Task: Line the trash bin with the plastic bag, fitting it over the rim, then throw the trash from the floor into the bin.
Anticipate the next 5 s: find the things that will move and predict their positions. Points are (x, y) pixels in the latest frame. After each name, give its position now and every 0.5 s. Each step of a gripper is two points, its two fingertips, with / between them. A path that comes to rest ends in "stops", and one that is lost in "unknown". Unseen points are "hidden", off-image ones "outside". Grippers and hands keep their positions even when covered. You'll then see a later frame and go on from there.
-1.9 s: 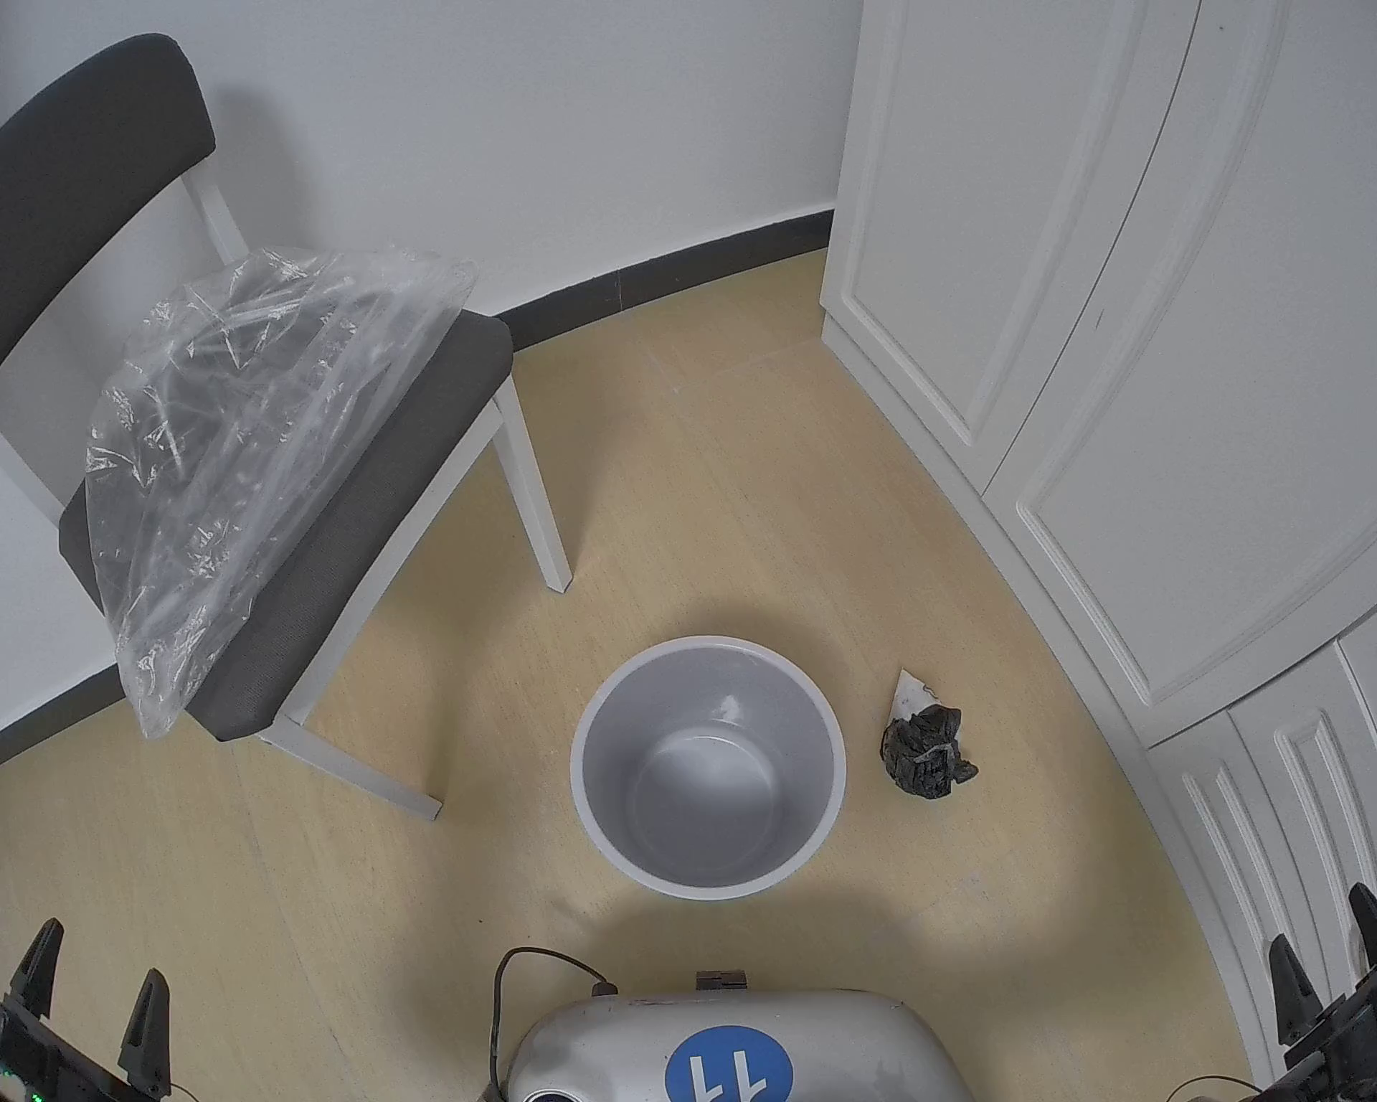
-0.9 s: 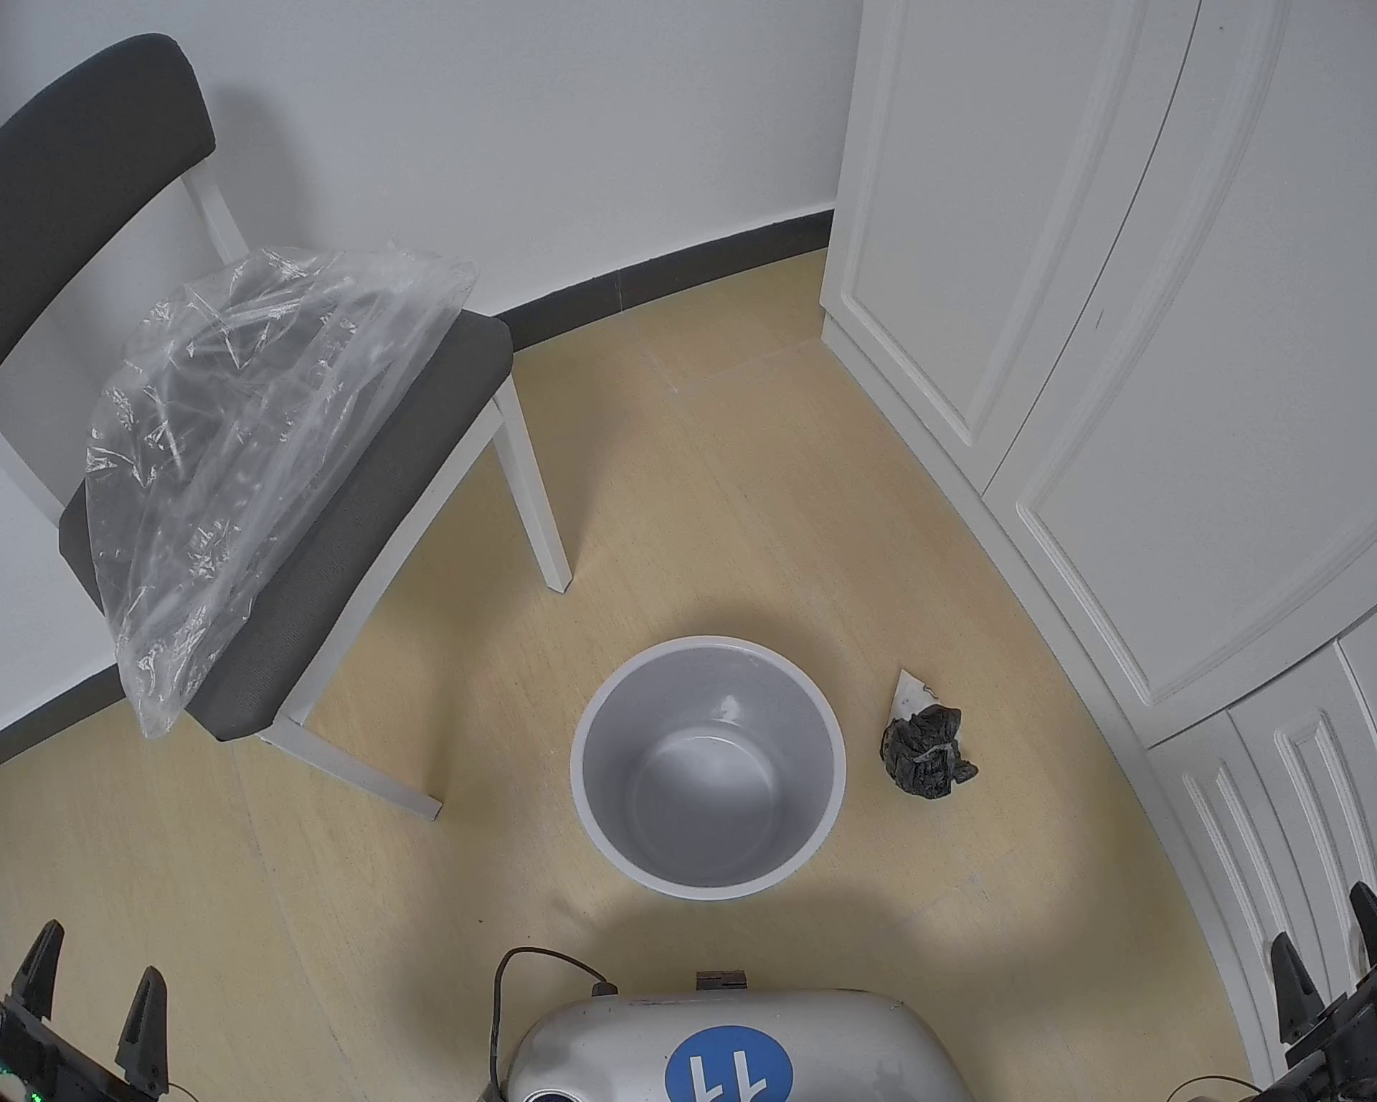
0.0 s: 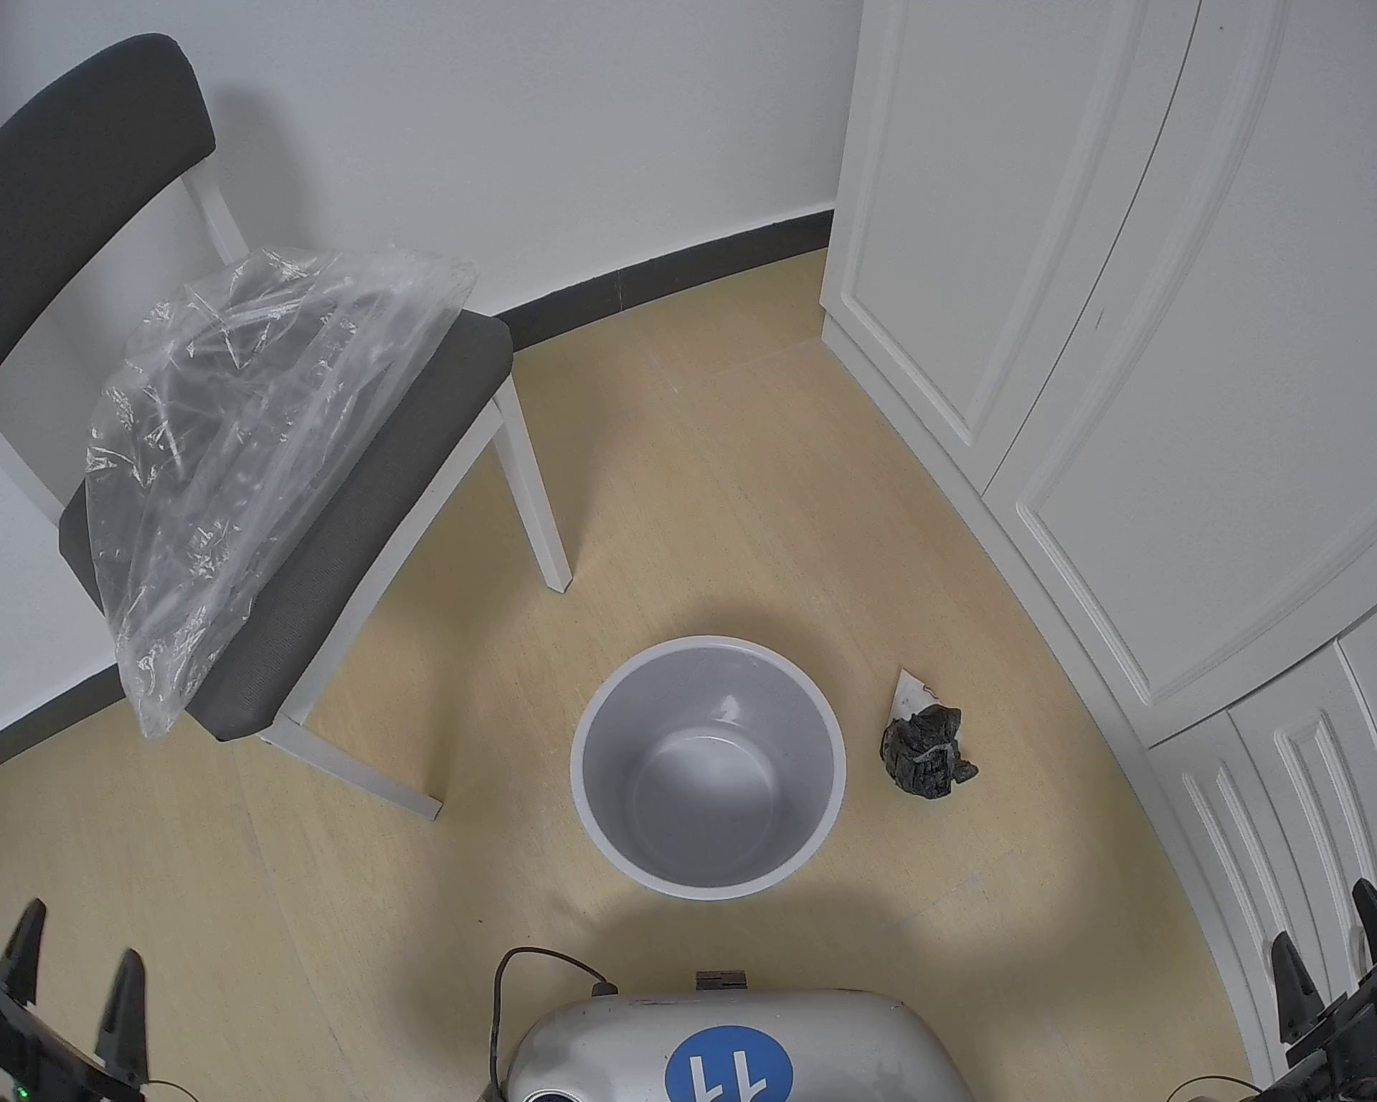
robot's left gripper: (43, 904)/(133, 951) (8, 879)/(88, 922) outside/(71, 825) (30, 565)/(140, 645) (75, 542)/(175, 620) (80, 548)/(177, 629) (68, 565)/(168, 654) (71, 580)/(174, 674) (90, 576)/(189, 668) (62, 506)/(158, 585) (51, 544)/(144, 626)
robot's right gripper: (1284, 935)/(1358, 885) (1349, 883)/outside outside (1329, 558)/outside (1310, 570)/outside (1293, 585)/(1369, 596) (1293, 589)/(1368, 599) stops

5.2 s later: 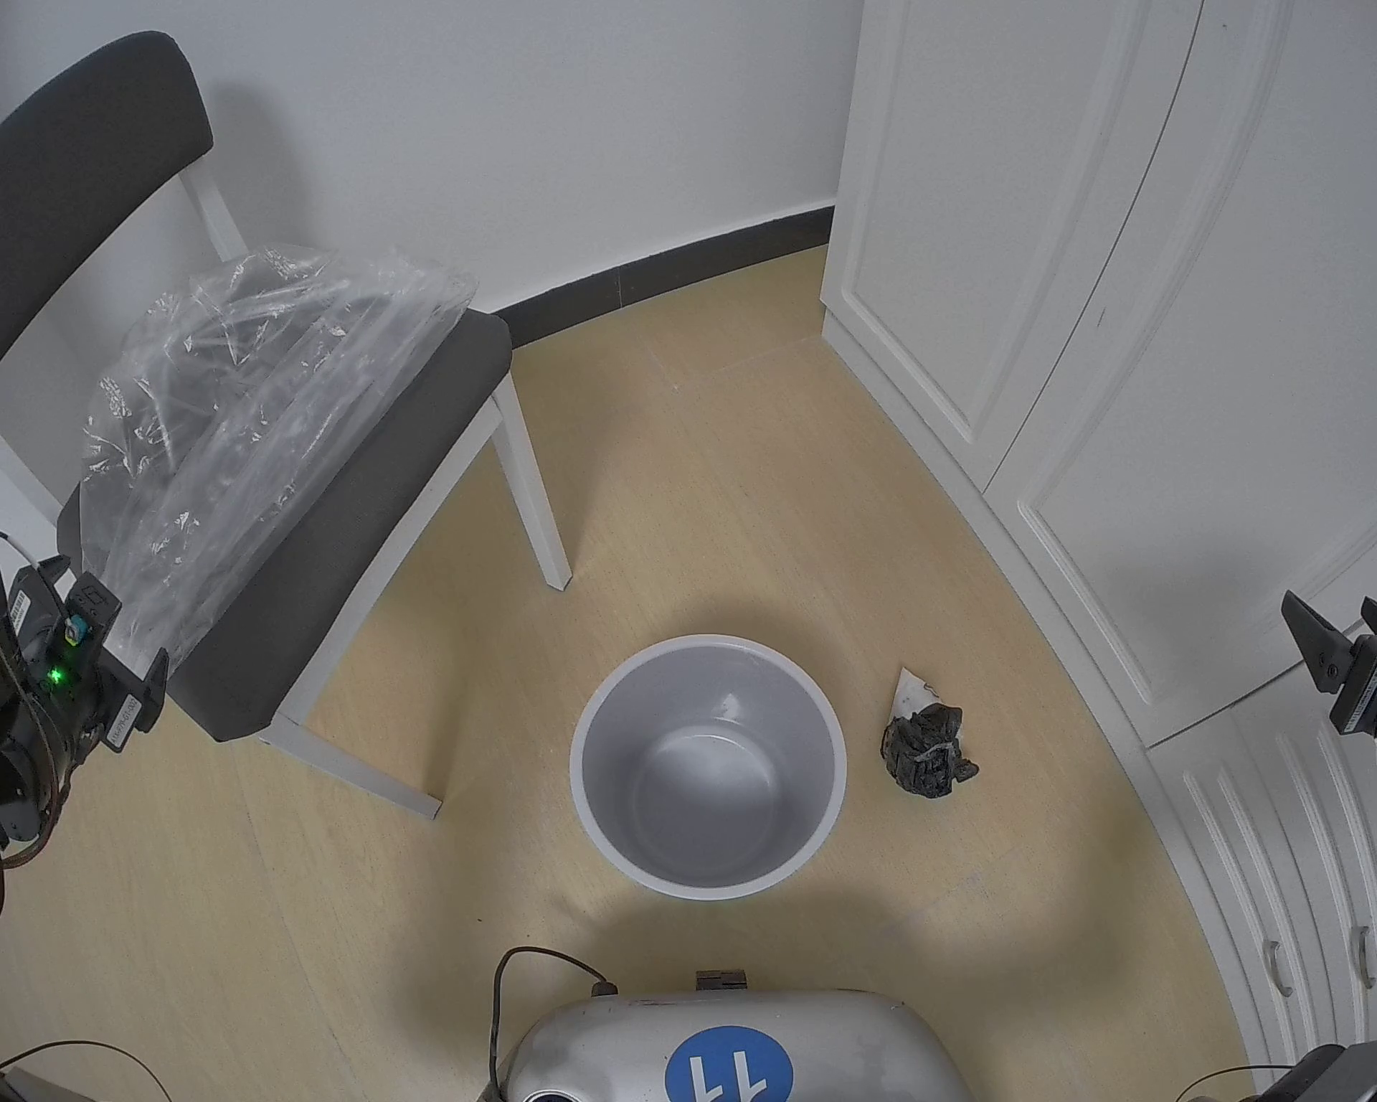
clear plastic bag: (241, 439) (239, 437) (237, 439) (237, 439) (237, 439) (237, 439) (239, 436) (253, 430) (266, 425) (308, 439) (361, 463)
robot's left gripper: (65, 565)/(157, 651) (40, 578)/(129, 662) (16, 601)/(108, 673) (7, 652)/(106, 692) (8, 653)/(107, 676) (15, 633)/(113, 656) (42, 633)/(102, 647) (85, 622)/(91, 624) (131, 581)/(137, 582) (206, 501)/(213, 502) (295, 502)/(302, 504)
robot's right gripper: (1292, 597)/(1367, 604) (1295, 595)/(1368, 602) (1297, 592)/(1370, 599) (1289, 599)/(1362, 601) (1291, 598)/(1362, 597) (1291, 597)/(1362, 596) (1289, 598)/(1360, 598) (1276, 610)/(1348, 604) (1237, 602)/(1312, 598) (1116, 605)/(1208, 618) (1038, 651)/(1140, 652)

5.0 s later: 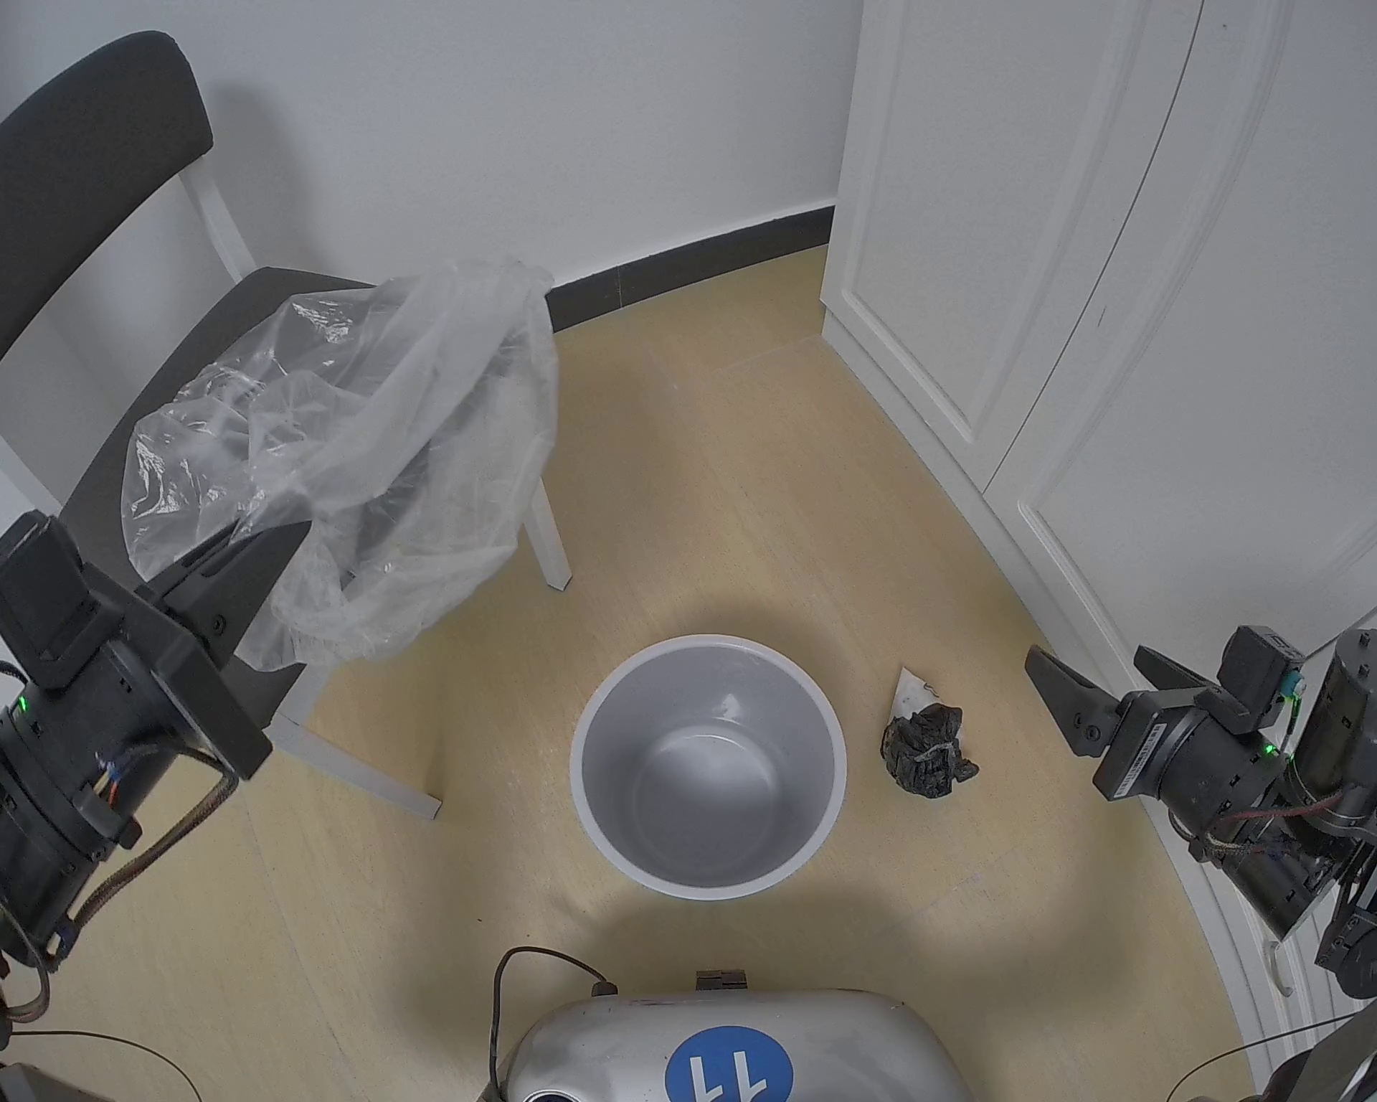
clear plastic bag: (361, 463) (398, 532) (536, 667) (532, 741) (528, 790) (523, 737) (536, 708) (550, 719) (542, 713) (531, 705) (529, 697)
robot's left gripper: (295, 502)/(302, 504) (310, 533)/(318, 537) (355, 587)/(362, 593) (373, 592)/(380, 598) (371, 590)/(379, 597) (379, 606)/(387, 614) (364, 588)/(370, 596) (382, 603)/(389, 612) (353, 557)/(359, 565) (348, 553)/(353, 560) (331, 540)/(335, 547)
robot's right gripper: (1038, 651)/(1140, 652) (997, 660)/(1104, 655) (972, 712)/(1082, 694) (947, 790)/(1058, 751) (883, 906)/(997, 834) (851, 863)/(965, 808) (855, 771)/(966, 743) (837, 765)/(947, 743) (827, 735)/(932, 720) (805, 762)/(906, 745) (793, 783)/(890, 764)

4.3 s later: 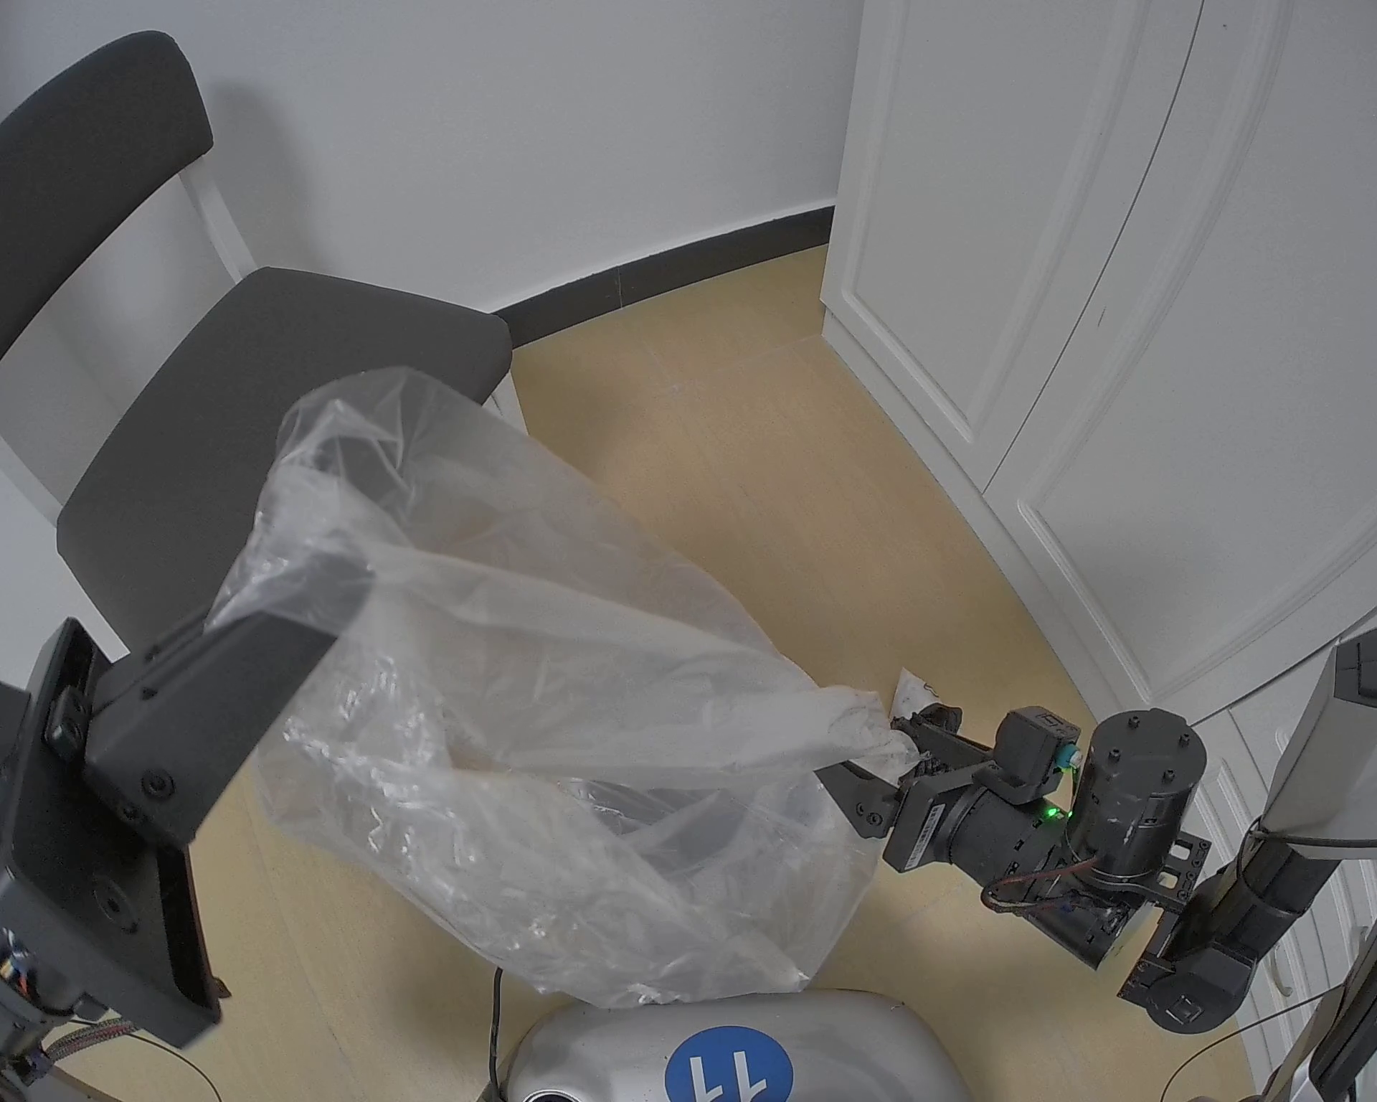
clear plastic bag: (531, 708) (530, 700) (528, 692) (536, 694) (603, 740) (689, 769) (769, 749) (763, 710) (750, 698) (740, 694) (735, 690)
robot's left gripper: (350, 554)/(356, 561) (339, 548)/(344, 555) (331, 543)/(336, 550) (335, 552)/(340, 559) (372, 600)/(378, 609) (511, 740)/(521, 749) (481, 735)/(489, 740) (423, 667)/(430, 671) (395, 651)/(403, 654) (378, 641)/(385, 644) (366, 636)/(373, 638)
robot's right gripper: (819, 749)/(923, 730) (794, 781)/(893, 761) (793, 783)/(890, 765) (850, 777)/(855, 775) (882, 768)/(888, 766) (1012, 692)/(1018, 690) (1093, 629)/(1098, 628) (1113, 646)/(1119, 644) (1130, 677)/(1136, 674) (1139, 687)/(1145, 683) (1153, 678)/(1158, 675)

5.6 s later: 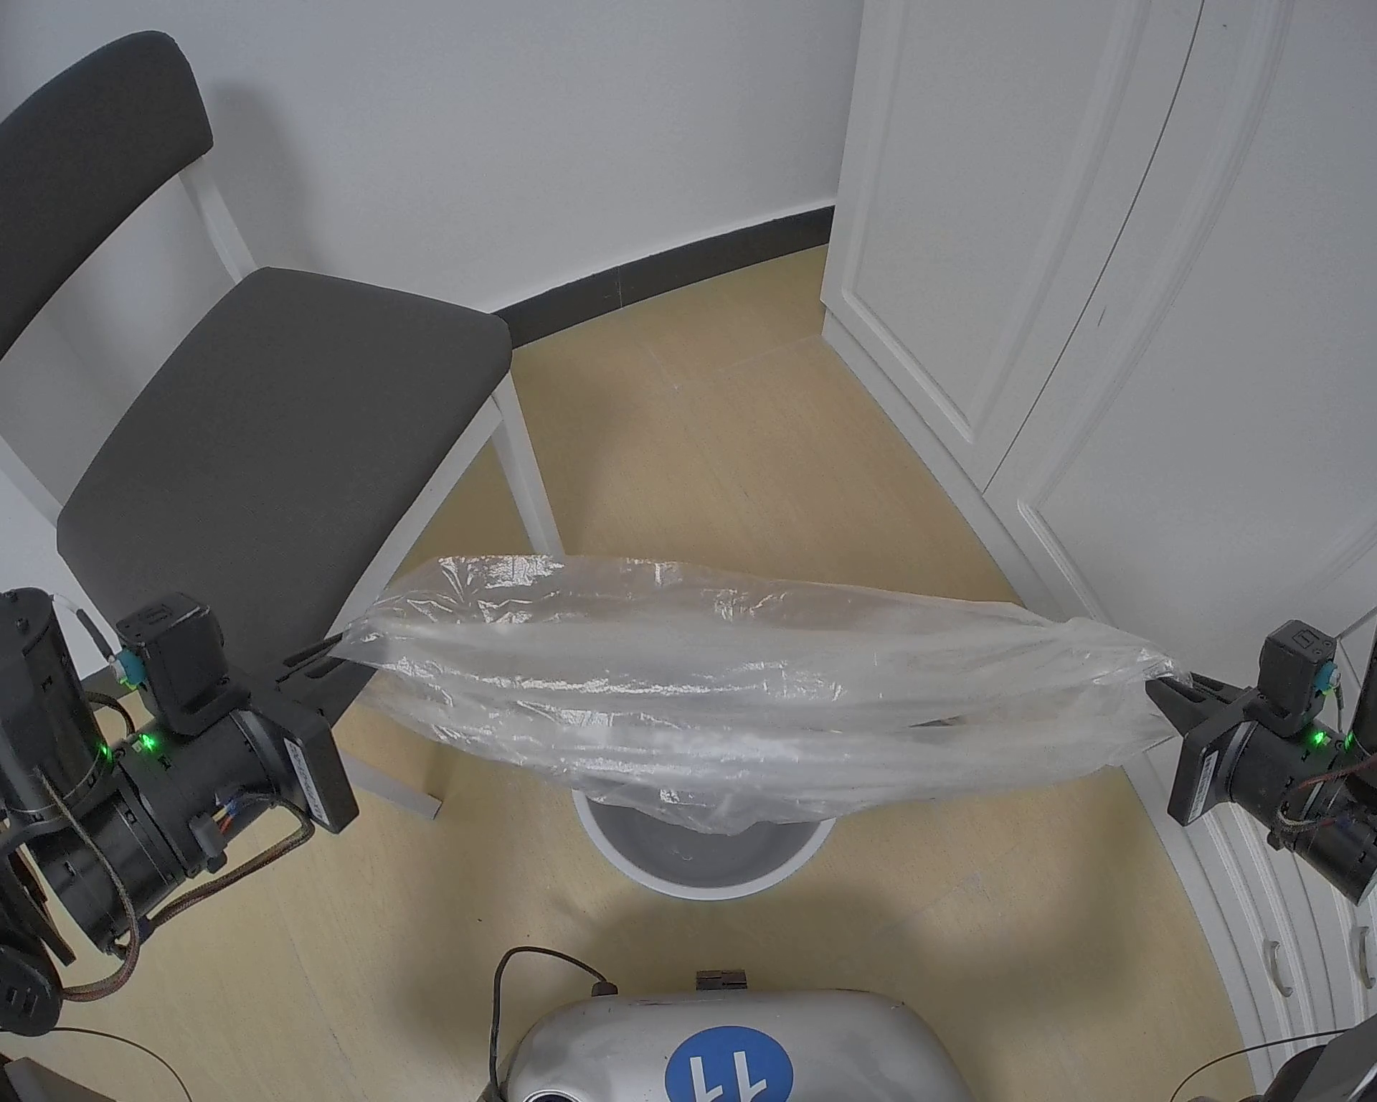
clear plastic bag: (734, 687) (752, 727) (757, 753) (772, 778) (788, 803) (774, 823) (765, 818) (762, 784) (755, 787) (748, 802) (762, 800)
robot's left gripper: (374, 634)/(382, 637) (390, 641)/(397, 644) (416, 669)/(423, 673) (463, 701)/(471, 705) (604, 781)/(613, 786) (692, 812)/(701, 816) (657, 666)/(664, 666) (648, 639)/(654, 638) (656, 645)/(662, 644) (664, 678)/(669, 676) (628, 682)/(634, 681)
robot's right gripper: (1153, 676)/(1158, 673) (1152, 684)/(1158, 681) (1147, 705)/(1152, 701) (1114, 692)/(1120, 689) (988, 729)/(993, 725) (901, 754)/(907, 751) (885, 759)/(890, 757) (928, 697)/(933, 697) (896, 703)/(901, 704) (874, 741)/(879, 741) (952, 756)/(957, 754)

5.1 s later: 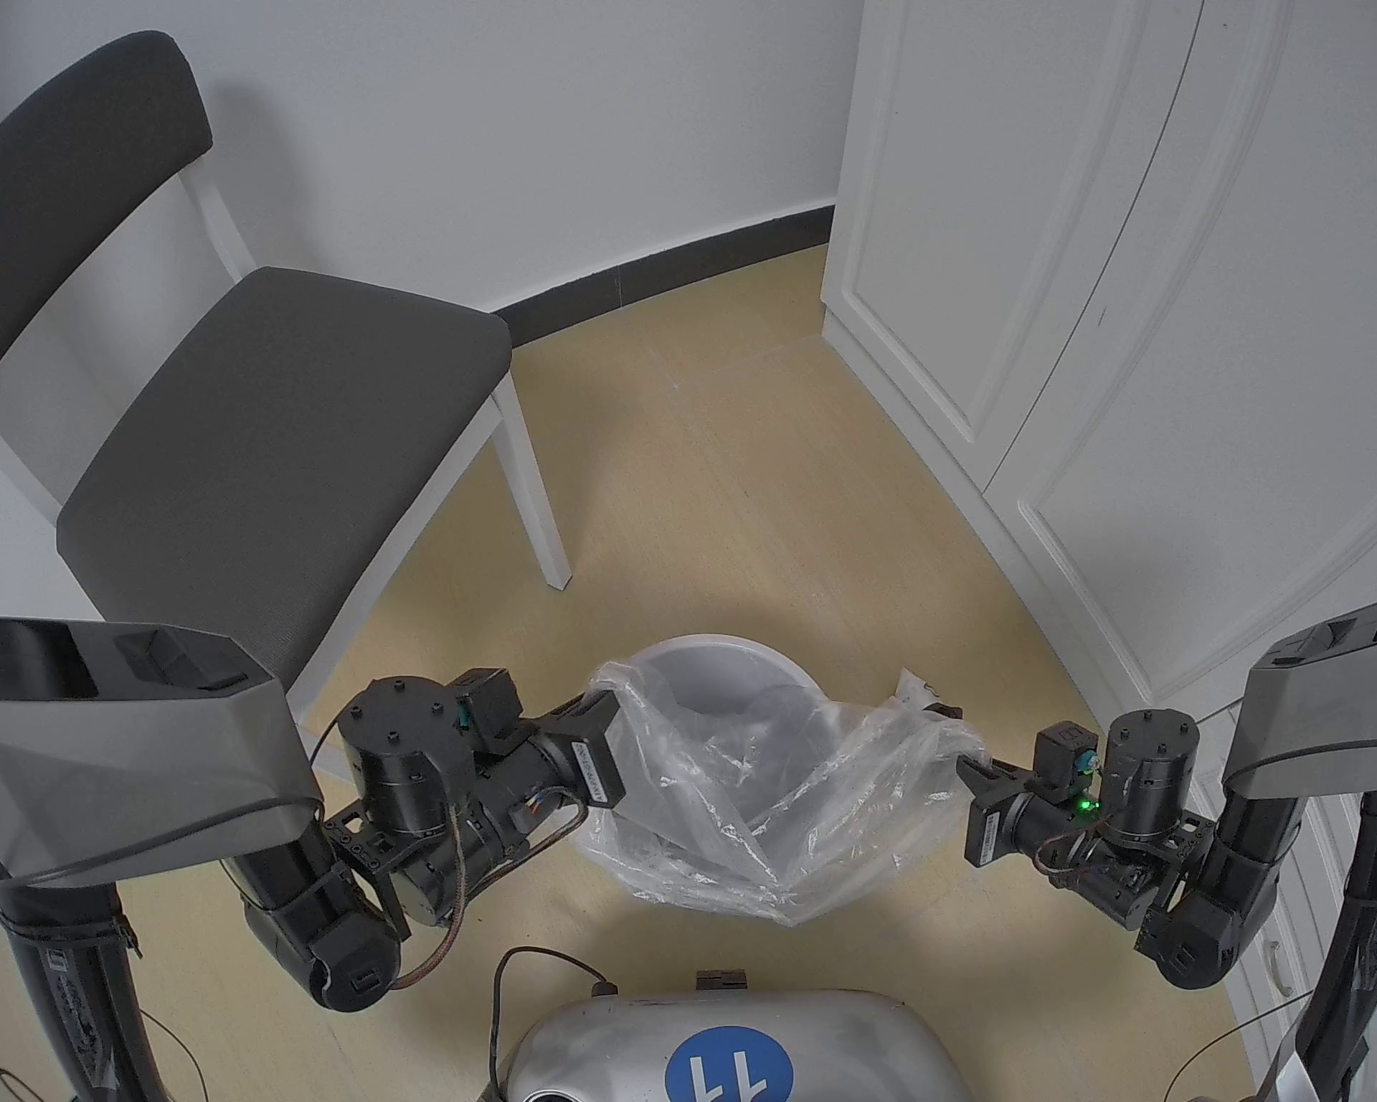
clear plastic bag: (766, 799) (766, 837) (763, 835) (753, 821) (745, 824) (737, 829) stops
robot's left gripper: (610, 691)/(616, 691) (588, 795)/(594, 797) (604, 792)/(610, 794) (592, 710)/(598, 710) (587, 738)/(593, 739) (579, 750)/(585, 750) (582, 667)/(588, 667) (584, 682)/(590, 682) (585, 686)/(591, 685) (587, 692)/(593, 692) (590, 696)/(597, 696)
robot's right gripper: (963, 762)/(967, 760) (983, 845)/(988, 842) (967, 872)/(972, 869) (947, 837)/(951, 834) (943, 861)/(947, 858) (924, 885)/(929, 882) (916, 872)/(921, 869) (911, 898)/(921, 891) (875, 956)/(963, 886) (835, 880)/(934, 809) (708, 841)/(804, 747)

